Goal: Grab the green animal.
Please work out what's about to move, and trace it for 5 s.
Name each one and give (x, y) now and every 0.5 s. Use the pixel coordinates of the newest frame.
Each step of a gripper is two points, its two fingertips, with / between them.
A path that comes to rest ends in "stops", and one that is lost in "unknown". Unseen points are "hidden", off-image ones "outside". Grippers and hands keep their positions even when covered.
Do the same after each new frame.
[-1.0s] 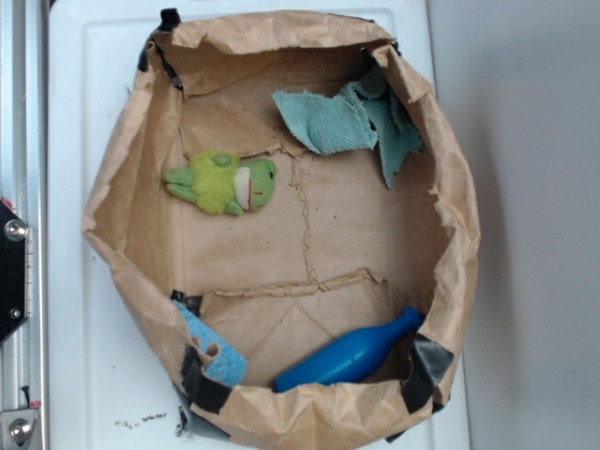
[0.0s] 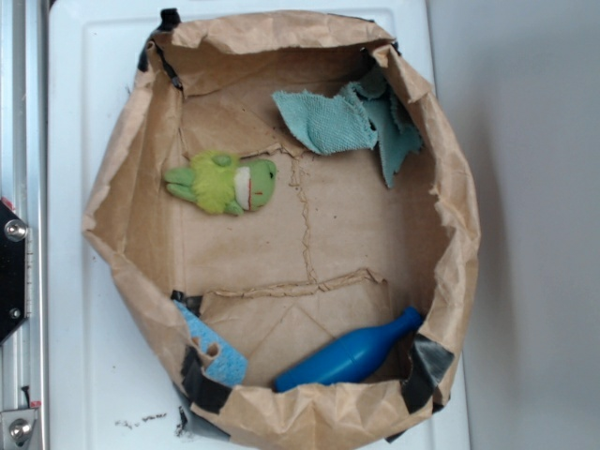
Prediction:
robot's right gripper: outside (170, 190)/(156, 324) (285, 182)/(259, 295) (304, 135)/(279, 230) (342, 135)/(324, 227) (320, 136)/(305, 224) (301, 140)/(286, 228) (301, 140)/(286, 228) (319, 146)/(306, 231) (313, 161)/(299, 242) (307, 181)/(296, 246)

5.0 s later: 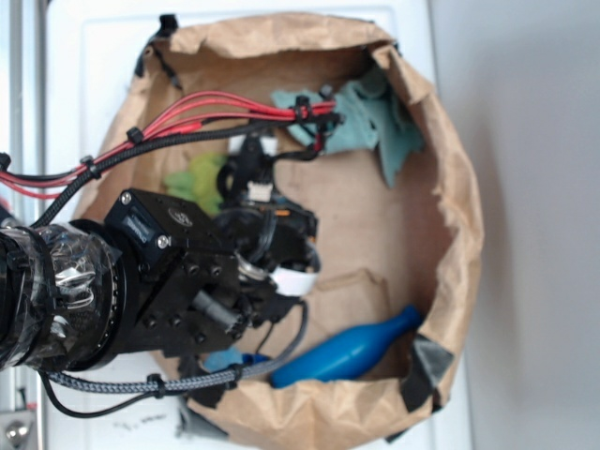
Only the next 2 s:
green plush frog: (222, 183) (229, 183) (217, 192) (195, 204) (192, 176)
robot's right gripper: (307, 181)/(296, 246) (305, 192)/(300, 235) (303, 192)/(299, 235) (277, 168)/(274, 223) (286, 138)/(282, 202)

